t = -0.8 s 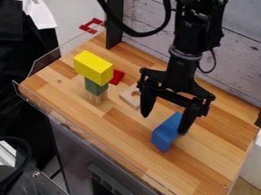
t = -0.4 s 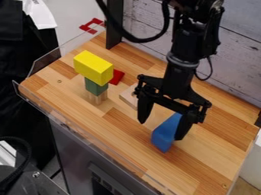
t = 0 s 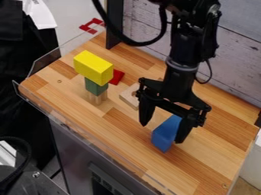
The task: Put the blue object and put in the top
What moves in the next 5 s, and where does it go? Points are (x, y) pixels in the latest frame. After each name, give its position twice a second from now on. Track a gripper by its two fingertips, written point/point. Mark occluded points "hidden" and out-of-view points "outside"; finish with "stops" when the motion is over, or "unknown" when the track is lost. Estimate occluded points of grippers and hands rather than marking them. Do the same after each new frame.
blue rectangular block: (170, 132) (170, 132) (170, 132) (169, 124) (167, 86) (154, 43) (123, 28) (100, 33) (88, 44) (86, 49) (92, 49)
black robot gripper: (144, 126)/(179, 143) (145, 131)/(178, 149) (151, 131)/(182, 149) (155, 124)/(179, 138) (151, 89)/(181, 97) (138, 52)/(170, 52) (110, 38)/(138, 31) (89, 45)/(114, 36) (78, 56)/(103, 45) (77, 61)/(101, 49) (83, 60)/(106, 48)

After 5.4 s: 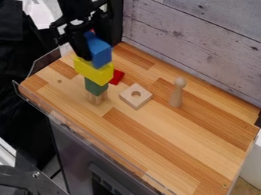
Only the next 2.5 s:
blue rectangular block: (96, 49) (99, 52) (100, 54) (98, 55) (96, 55) (95, 55)
black robot gripper: (88, 60)/(109, 48) (91, 63)/(113, 50) (92, 64)/(114, 51) (89, 61)/(113, 49) (86, 57)/(112, 47) (83, 55)/(111, 46)

